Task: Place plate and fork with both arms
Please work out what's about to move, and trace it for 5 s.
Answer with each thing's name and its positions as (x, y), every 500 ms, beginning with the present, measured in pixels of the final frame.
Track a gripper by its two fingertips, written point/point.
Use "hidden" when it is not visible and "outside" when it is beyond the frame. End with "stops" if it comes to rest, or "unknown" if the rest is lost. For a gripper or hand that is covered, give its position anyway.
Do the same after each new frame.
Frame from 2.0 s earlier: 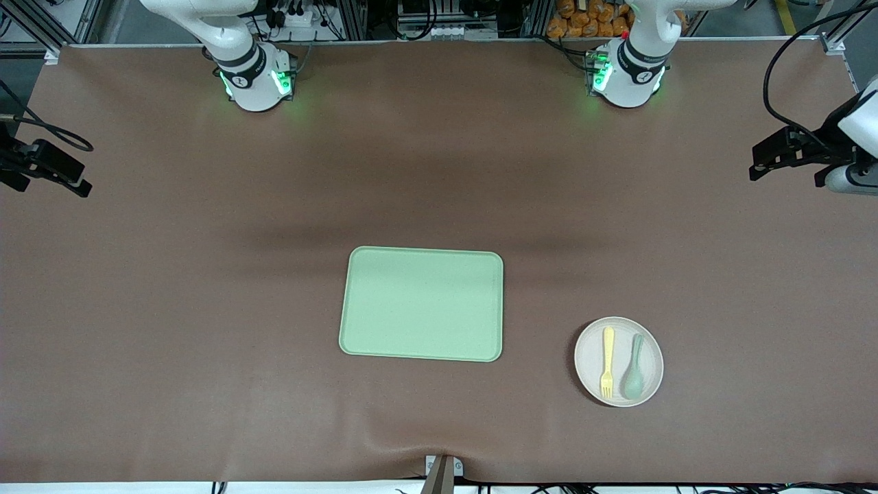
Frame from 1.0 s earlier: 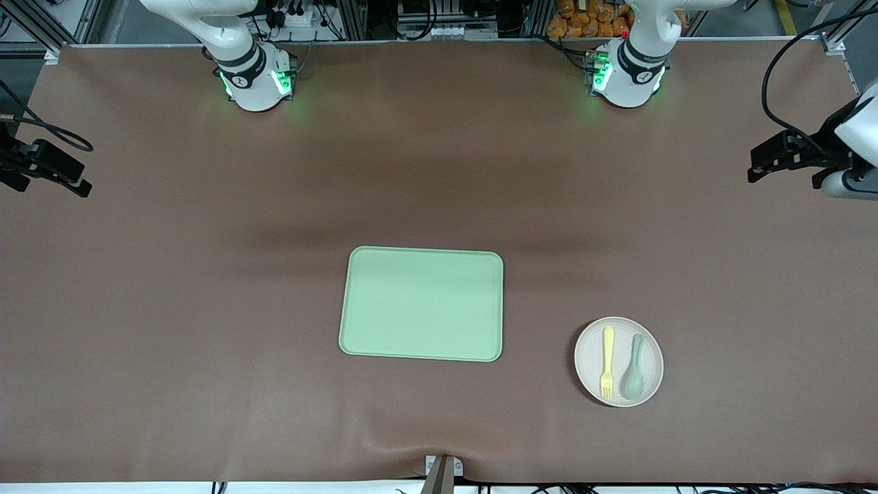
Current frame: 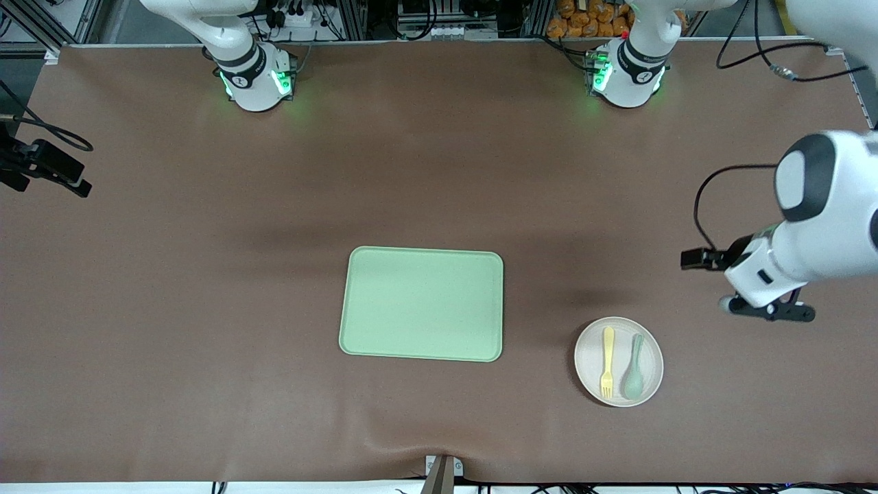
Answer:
round beige plate: (619, 361) (619, 361) (619, 361) (619, 361) (616, 361) (602, 363) (584, 364) (560, 362) (516, 348) (461, 320) (426, 306)
yellow fork: (608, 362) (608, 362) (608, 362) (608, 362) (605, 362) (591, 364) (574, 365) (546, 364) (502, 348) (448, 321) (416, 307)
pale green spoon: (634, 368) (634, 368) (634, 368) (634, 368) (632, 368) (618, 371) (600, 373) (576, 373) (534, 357) (476, 328) (443, 316)
robot's left gripper: (685, 266)/(731, 271) (662, 323)/(703, 324) (644, 350)/(681, 349) (643, 356)/(676, 354) (646, 356)/(659, 354) (650, 359)/(655, 359) (625, 363)/(627, 363) (602, 362)/(605, 363) (557, 345)/(560, 345) (498, 315)/(501, 314) (463, 299)/(465, 299)

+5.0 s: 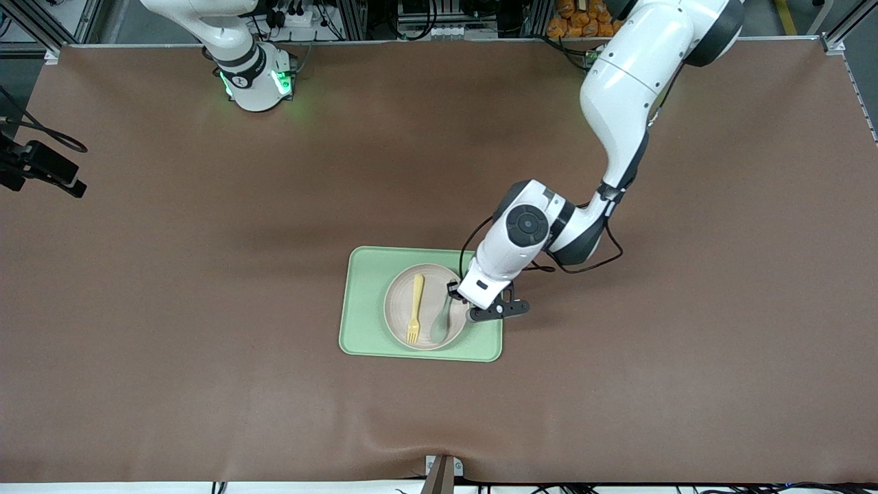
robot's left gripper: (463, 299)/(466, 299) (457, 301)/(467, 300) (450, 306)/(483, 300) (487, 321)/(524, 311) (545, 326)/(584, 313) (629, 322)/(671, 310) (671, 293)/(719, 286) (718, 254)/(773, 250) (717, 228)/(774, 225) (720, 190)/(779, 190) (723, 182)/(782, 184)
robot's right gripper: (23, 186)/(80, 192) (23, 186)/(81, 192) (38, 190)/(94, 196) (92, 219)/(145, 220) (142, 249)/(189, 251) (228, 283)/(271, 295) (328, 298)/(365, 317) (375, 300)/(408, 316) (389, 303)/(416, 314) (402, 302)/(424, 311) (399, 305)/(418, 313)

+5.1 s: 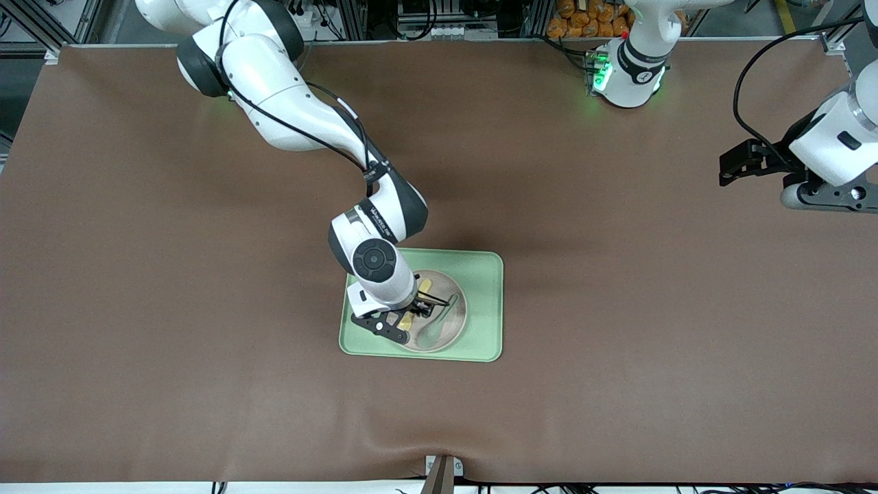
yellow fork: (413, 309) (413, 309) (412, 309) (408, 311) (398, 315) (378, 314) (366, 313) stops
robot's left gripper: (723, 181)/(782, 185) (714, 190)/(771, 195) (713, 184)/(770, 189) (708, 184)/(762, 188) (729, 193)/(782, 193) stops
robot's right gripper: (399, 305)/(418, 313) (401, 306)/(417, 312) (403, 307)/(416, 312) (407, 309)/(412, 311) (398, 315)/(403, 317) (368, 317)/(374, 318) (358, 317)/(364, 318) (361, 312)/(366, 313) (355, 309)/(372, 311) (327, 302)/(365, 306) (254, 301)/(295, 309)

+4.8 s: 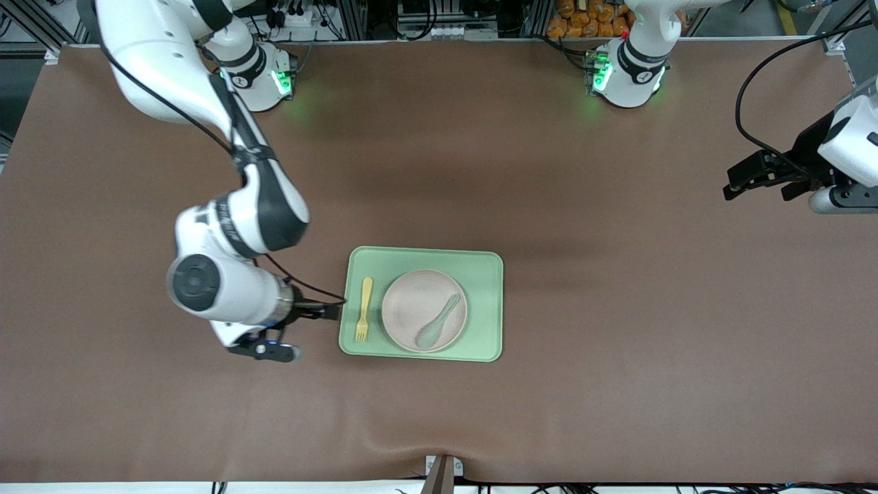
robot's left gripper: (728, 196)/(781, 196) (727, 196)/(780, 196) (728, 196)/(780, 196) (736, 198)/(788, 197) (736, 199)/(788, 198) (741, 206)/(794, 205) (736, 199)/(790, 198) (731, 196)/(786, 196) (728, 195)/(783, 195) (731, 195)/(786, 194) (727, 174)/(782, 174)
robot's right gripper: (292, 308)/(332, 314) (217, 288)/(260, 299) (135, 249)/(181, 260) (90, 234)/(139, 244) (78, 214)/(131, 223) (82, 186)/(136, 192) (71, 186)/(128, 187) (66, 187)/(124, 186) stops

